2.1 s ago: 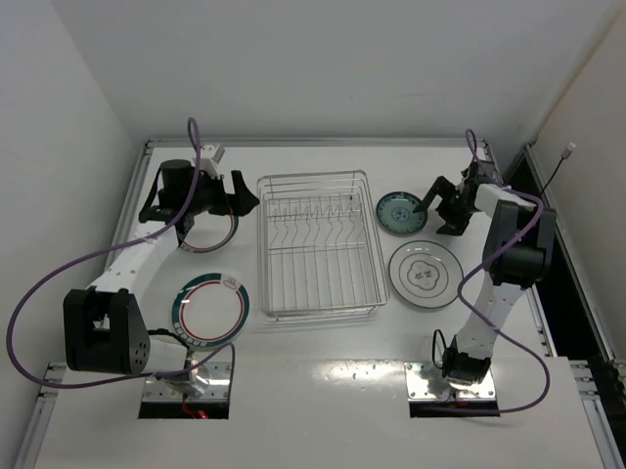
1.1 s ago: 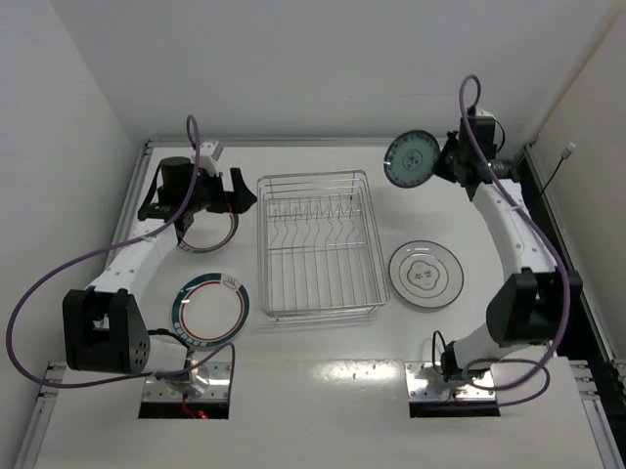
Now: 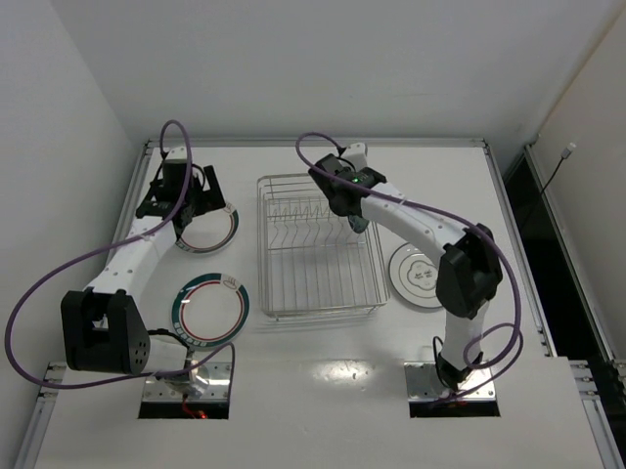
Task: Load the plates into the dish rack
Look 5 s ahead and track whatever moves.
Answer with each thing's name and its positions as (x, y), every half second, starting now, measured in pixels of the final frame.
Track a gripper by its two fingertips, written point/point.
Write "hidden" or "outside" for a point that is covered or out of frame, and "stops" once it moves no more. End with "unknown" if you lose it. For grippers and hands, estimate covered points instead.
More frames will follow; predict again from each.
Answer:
white plate with thin dark rim: (425, 275) (425, 275) (425, 275) (434, 252) (448, 215) (407, 173) (366, 182) hidden hidden (346, 212) (347, 212)
robot's left gripper: (185, 206)/(218, 197) (183, 207)/(216, 197) (184, 209)/(217, 199) (184, 209)/(217, 199) (183, 209)/(216, 199) (184, 227)/(216, 215) (180, 223)/(213, 210) (180, 223)/(213, 210) (180, 223)/(213, 210) (179, 225)/(212, 211) (152, 253)/(179, 231)
robot's right gripper: (372, 202)/(372, 202) (381, 209)/(396, 210) (464, 264)/(484, 291) (442, 291)/(446, 300) (468, 237)/(468, 238) (385, 188)/(385, 188) (367, 185)/(367, 186) (364, 177)/(364, 177) (361, 189)/(361, 189) (350, 199)/(363, 197) (353, 177)/(369, 177)

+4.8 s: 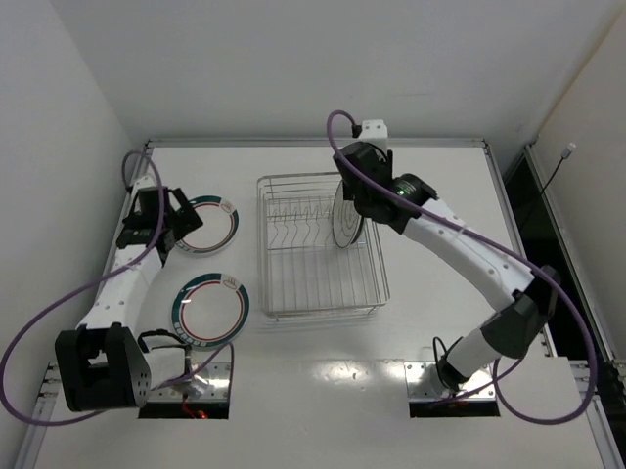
plate with green and red rim: (204, 224) (204, 224) (204, 224) (200, 203) (245, 187) (315, 183) (344, 184) (344, 200) (337, 209) stops
robot's left gripper: (163, 237)/(193, 219) (162, 269)/(175, 242) (173, 243)/(179, 220) (191, 234)/(191, 234) (202, 182)/(202, 182) (271, 197)/(274, 193) (187, 219)/(212, 202) (178, 254)/(206, 236) (179, 267)/(206, 247) (189, 295)/(208, 269) (175, 302)/(198, 275)
robot's right gripper: (356, 182)/(372, 182) (350, 190)/(366, 189) (350, 183)/(366, 183) (362, 185)/(379, 186) (336, 189)/(366, 189) (321, 197)/(322, 197) (355, 188)/(357, 188) (352, 205)/(354, 205) (341, 211)/(343, 211) (332, 198)/(350, 196) (340, 175)/(359, 174)

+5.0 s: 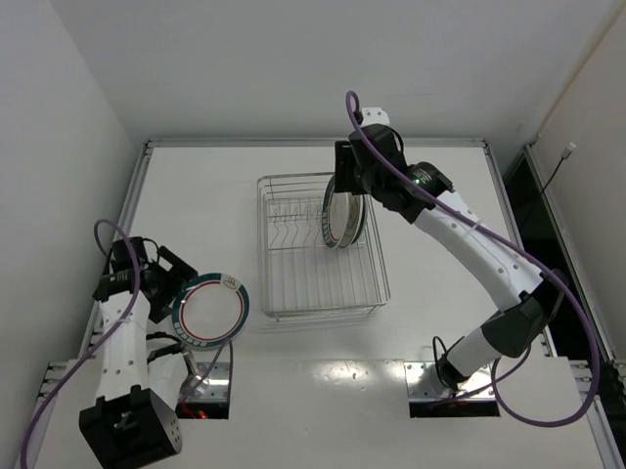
plate with green and red rim: (210, 310) (210, 310) (210, 311) (222, 280) (220, 271) (220, 271) (221, 258) (218, 219) (220, 167) (300, 178) (319, 178)
robot's left gripper: (176, 307)/(198, 279) (184, 332)/(202, 300) (205, 328)/(223, 301) (222, 284)/(239, 266) (196, 264)/(214, 241) (207, 304)/(224, 278) (221, 286)/(222, 284) (187, 236)/(187, 236) (201, 191)/(201, 190) (281, 201)/(281, 200) (208, 199)/(225, 185)
robot's right gripper: (339, 176)/(358, 175) (332, 180)/(351, 179) (340, 180)/(359, 179) (350, 184)/(369, 183) (350, 187)/(369, 186) (348, 187)/(366, 186) (349, 187)/(367, 186) (349, 192)/(372, 192) (320, 194)/(333, 197) (321, 192)/(321, 192) (337, 176)/(339, 176)

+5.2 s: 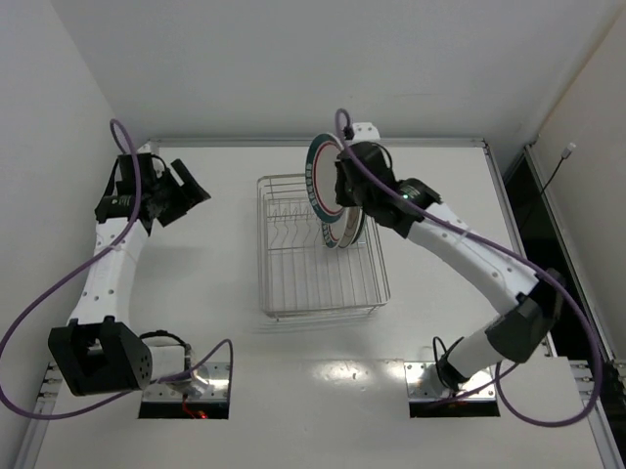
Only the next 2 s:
plate with green and red rim: (327, 178) (330, 202) (325, 210) stops
robot's left gripper: (188, 209)/(207, 195) (183, 245)/(203, 233) (185, 247)/(205, 235) (186, 248)/(206, 237) (189, 249)/(209, 238)
robot's right gripper: (338, 187)/(341, 187) (338, 201)/(340, 201) (326, 215)/(330, 214) (327, 185)/(365, 180) (381, 214)/(421, 208)

